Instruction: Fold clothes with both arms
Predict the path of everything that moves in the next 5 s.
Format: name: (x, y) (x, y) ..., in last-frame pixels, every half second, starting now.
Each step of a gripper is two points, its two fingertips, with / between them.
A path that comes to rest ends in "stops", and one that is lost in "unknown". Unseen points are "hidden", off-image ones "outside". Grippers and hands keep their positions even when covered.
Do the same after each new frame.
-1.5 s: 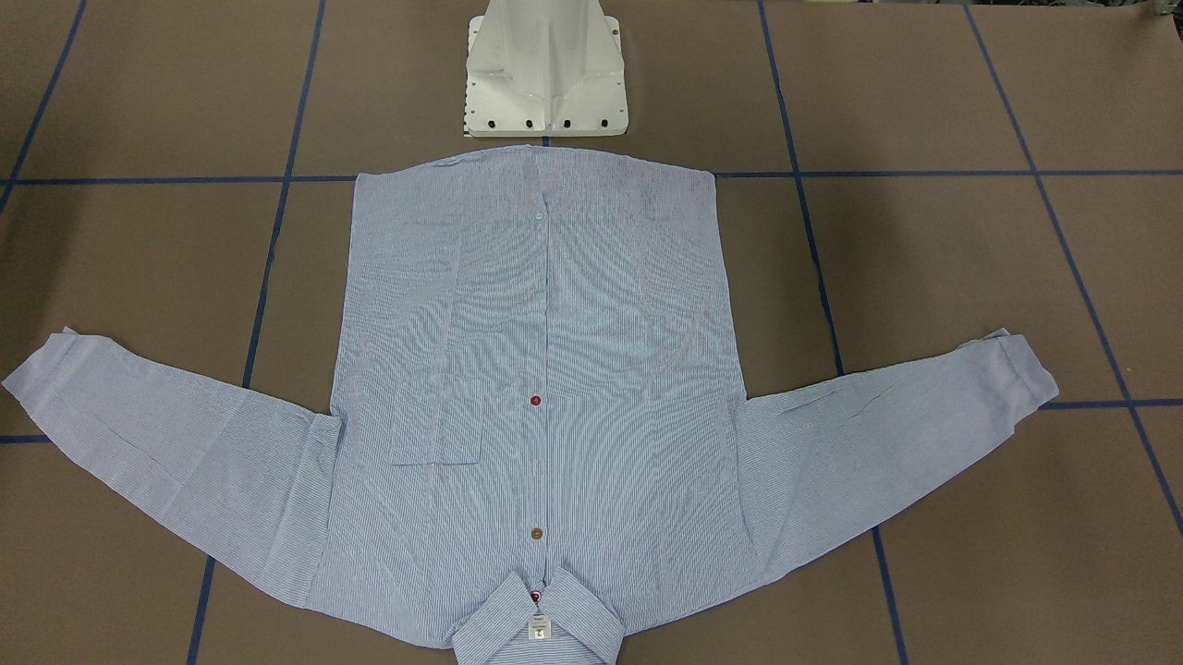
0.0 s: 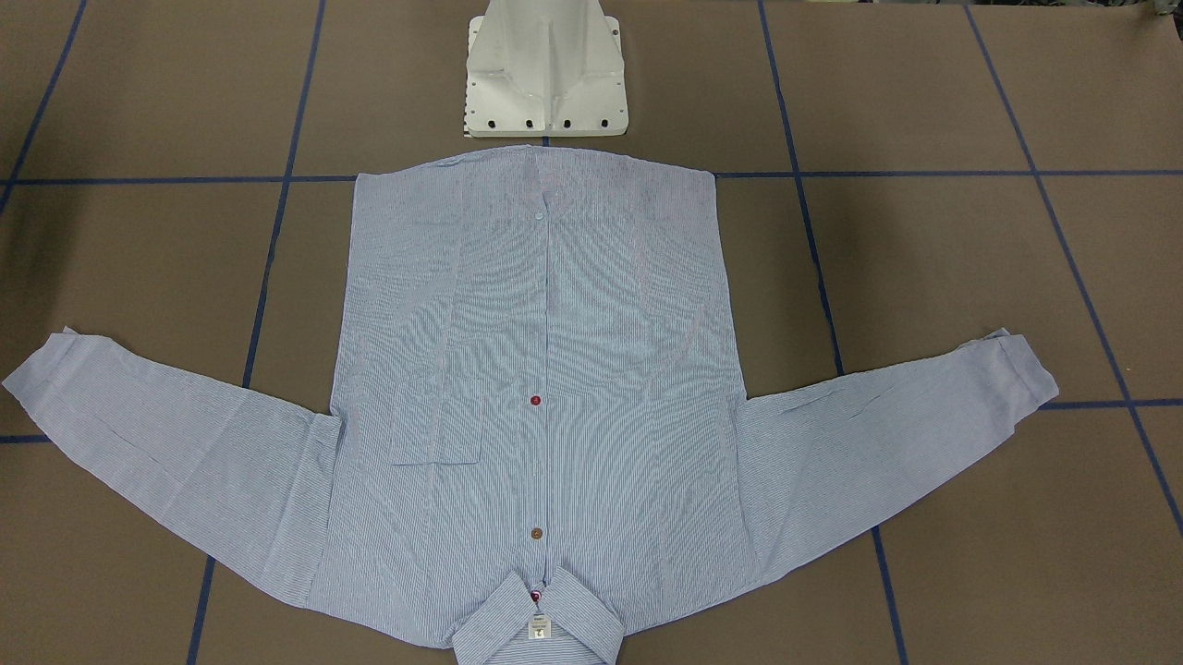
light blue striped shirt: (536, 414) (536, 414) (536, 414) (536, 414) (536, 414) (536, 414) (536, 414) (536, 414) (541, 414) (558, 413) (575, 412)
robot's right gripper: outside outside (55, 330)/outside (75, 327)/(15, 329) (75, 332)/(25, 334) (78, 335)/(40, 337) (78, 337)/(51, 339) (68, 335)/(64, 336) (59, 331)/(58, 331) (119, 308)/(118, 308) (271, 299)/(270, 300)

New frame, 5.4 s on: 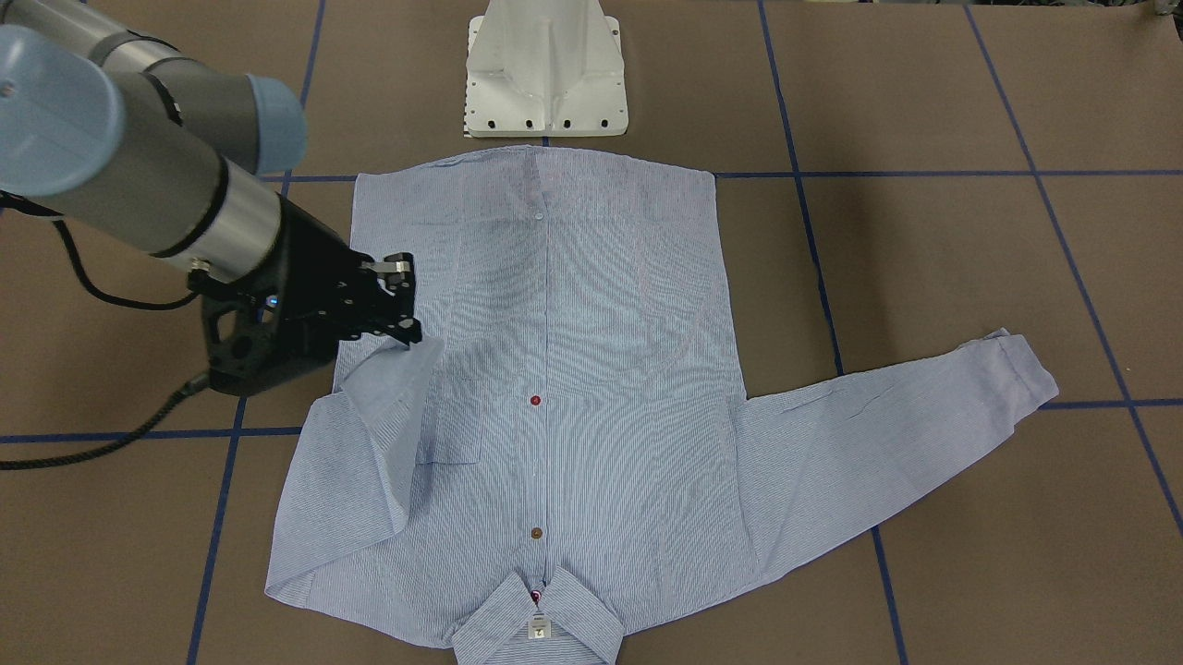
robot's left gripper: outside outside outside outside outside outside outside outside/(1160, 316) (1114, 347)/(1063, 349) (1054, 360)/(1011, 368) (1047, 361)/(1012, 368)
robot's right gripper: (416, 333)/(414, 334) (560, 390)/(559, 391) (599, 395)/(598, 395) (650, 381)/(649, 382) (651, 386)/(650, 386) (668, 401)/(666, 402) (719, 373)/(666, 395) (687, 328)/(612, 344) (511, 323)/(429, 333) (350, 314)/(262, 329) (336, 313)/(247, 328)

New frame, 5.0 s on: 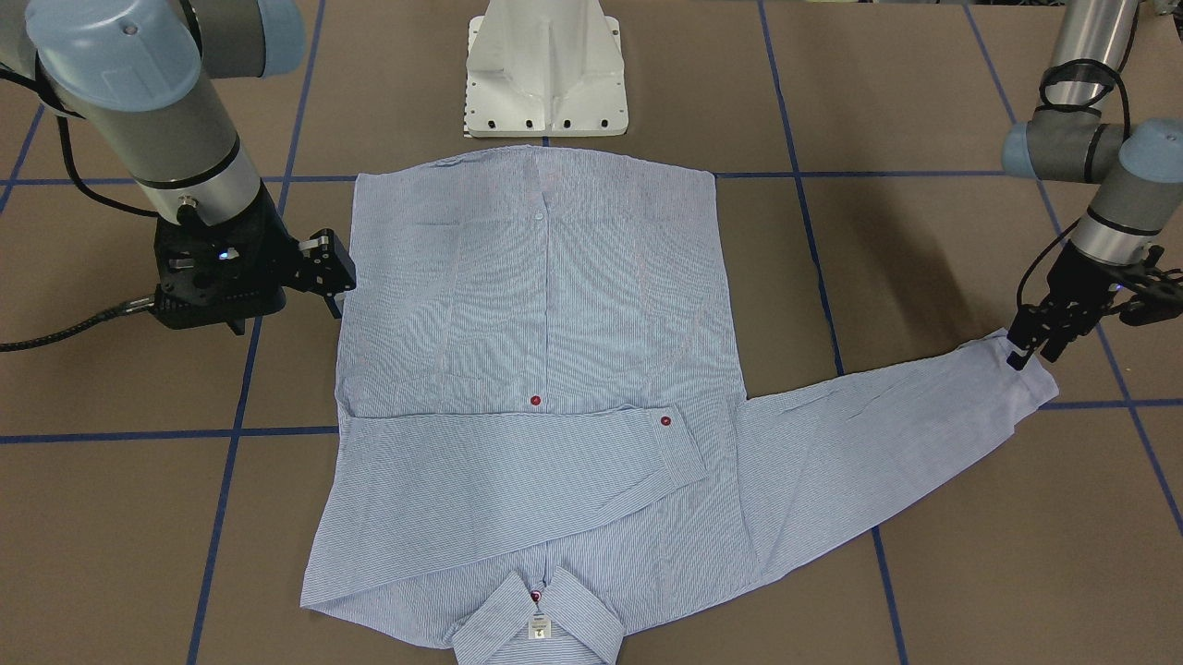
light blue striped shirt: (597, 408) (597, 408) (596, 408) (595, 408) (587, 408) (572, 408) (560, 408) (551, 406) (542, 405) stops
robot's left gripper: (1047, 361)/(1012, 368) (1033, 365)/(1023, 367) (1027, 365)/(1027, 365) (1001, 353)/(1001, 353) (957, 349)/(957, 349) (896, 365)/(896, 365) (795, 395)/(794, 396) (650, 425)/(650, 425) (588, 411)/(588, 411) (565, 400)/(565, 401) (541, 385)/(541, 385)
robot's right gripper: (336, 313)/(247, 329) (340, 312)/(252, 328) (342, 312)/(254, 327) (327, 304)/(238, 319) (276, 296)/(186, 310) (190, 284)/(97, 297) (103, 283)/(5, 297) (71, 282)/outside stops

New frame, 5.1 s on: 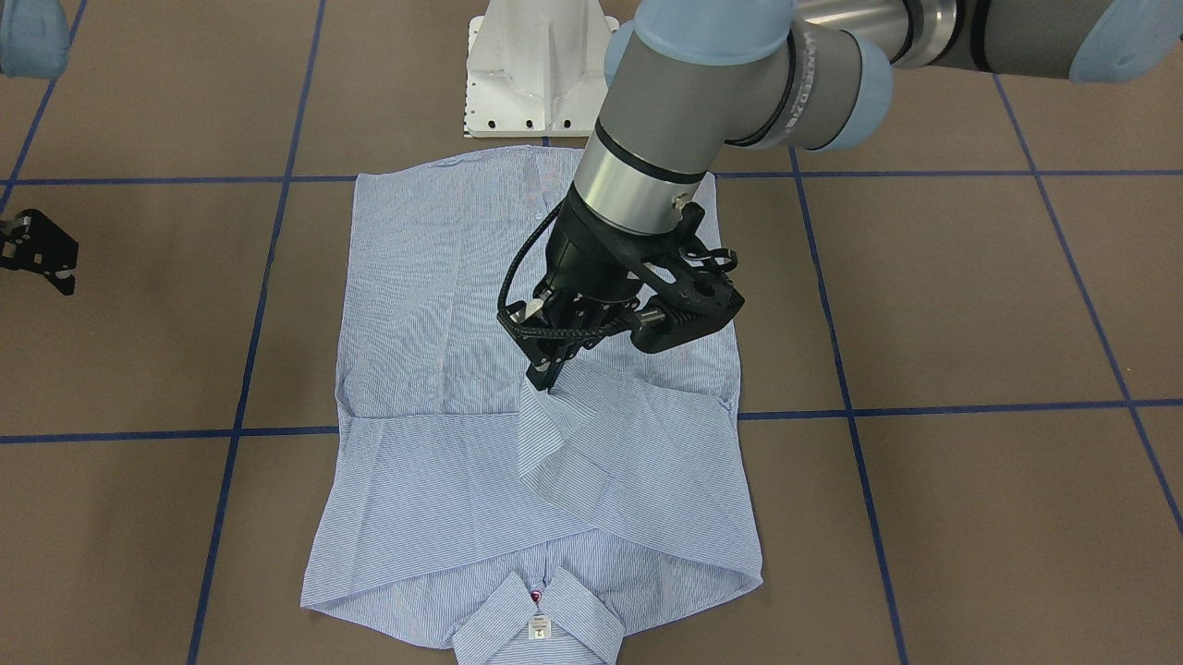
robot's left gripper: (538, 383)/(538, 383) (532, 387)/(532, 387) (505, 417)/(504, 417) (452, 400)/(451, 400) (415, 390)/(414, 390) (379, 327)/(314, 314) (430, 297)/(355, 276) (531, 239)/(461, 219) (653, 207)/(586, 193) (725, 211)/(659, 203) (730, 212)/(664, 205)
robot's right gripper: (69, 289)/outside (69, 290)/outside (71, 292)/outside (72, 293)/outside (70, 297)/outside (71, 299)/outside (99, 291)/(7, 304) (224, 263)/(144, 276) (329, 214)/(259, 222) (386, 188)/(323, 191) (385, 183)/(327, 184)

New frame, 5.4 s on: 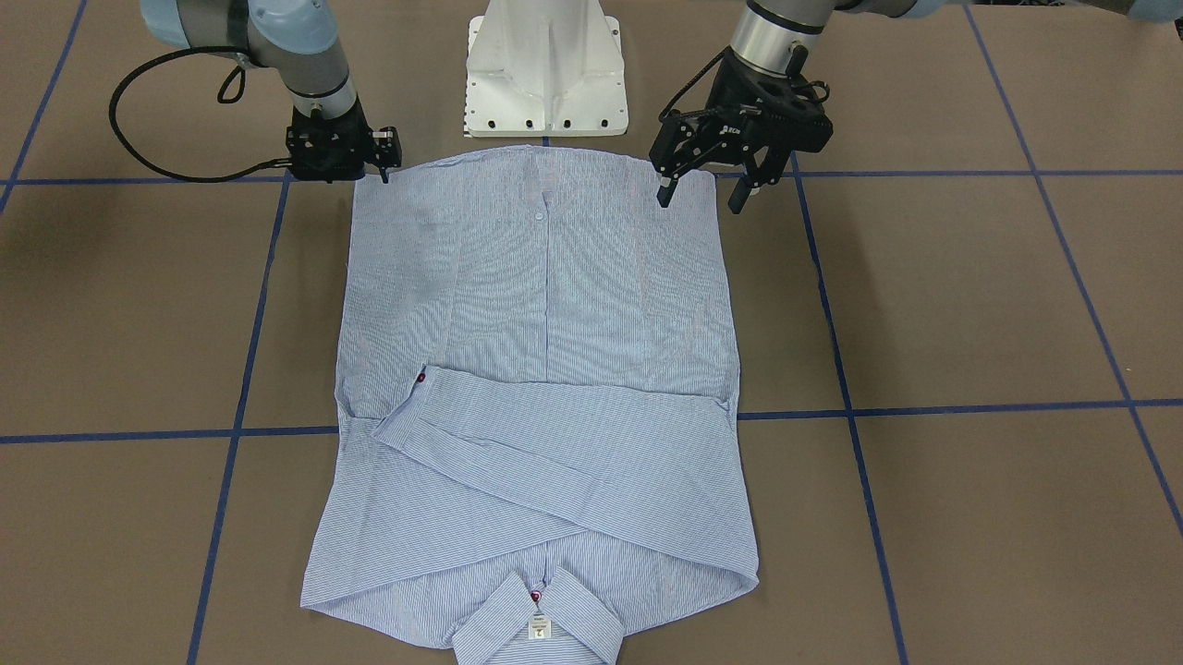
robot's left gripper: (729, 213)/(663, 205) (730, 214)/(664, 208) (729, 216)/(664, 209) (729, 217)/(663, 211) (729, 218)/(663, 212) (733, 223)/(668, 219) (758, 224)/(696, 225) (743, 193)/(689, 194) (716, 166)/(668, 170) (719, 173)/(672, 178) (724, 178)/(680, 184)
robot's right gripper: (385, 180)/(333, 180) (379, 177)/(344, 178) (376, 176)/(351, 177) (374, 177)/(349, 178) (365, 177)/(359, 177) (373, 163)/(372, 163) (377, 167)/(377, 167) stops

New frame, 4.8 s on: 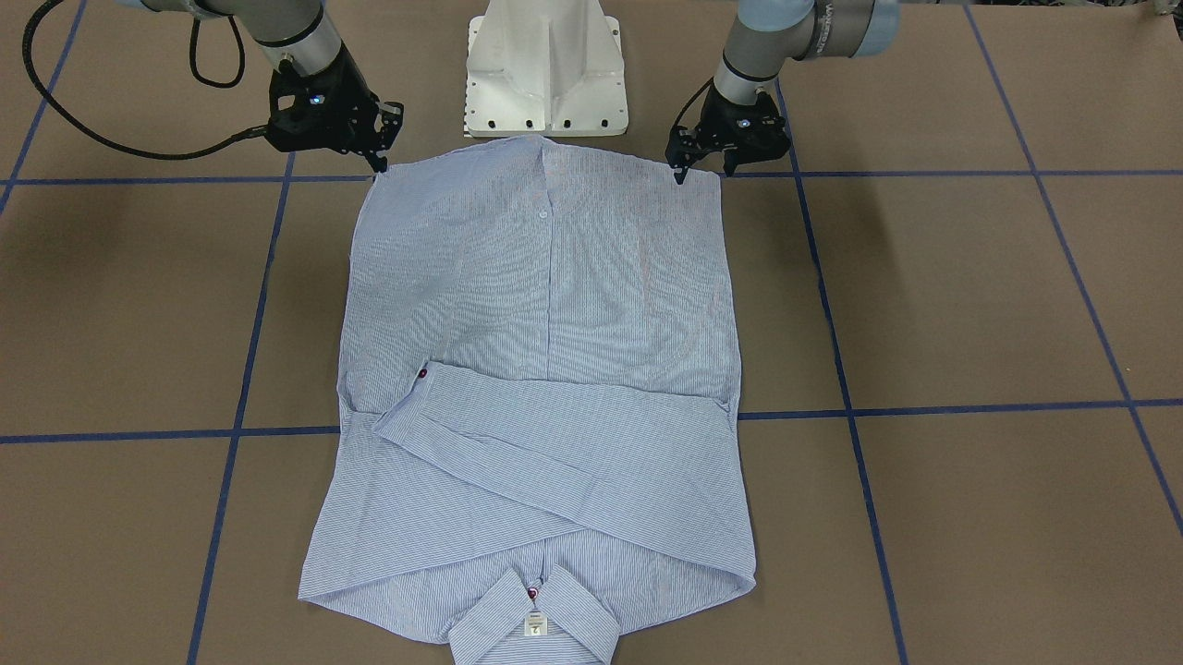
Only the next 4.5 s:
light blue striped shirt: (536, 401) (536, 401) (536, 401) (536, 401) (536, 401) (536, 401) (536, 401) (537, 399) (540, 390) (547, 373)
robot's left gripper: (723, 176)/(678, 182) (720, 182)/(685, 188) (716, 186)/(691, 190) (720, 188)/(695, 192) (718, 188)/(697, 192) (714, 188)/(700, 191) (710, 190)/(706, 191) (707, 171)/(706, 171) (707, 150)/(706, 150) (719, 125)/(718, 125)
robot's right gripper: (383, 169)/(382, 169) (383, 169)/(383, 169) (385, 170)/(385, 170) (384, 171)/(384, 171) (382, 171)/(381, 171) (380, 172)/(380, 173) (380, 172)/(380, 172) (382, 167)/(381, 167) (382, 148)/(382, 148) (377, 118)/(376, 118)

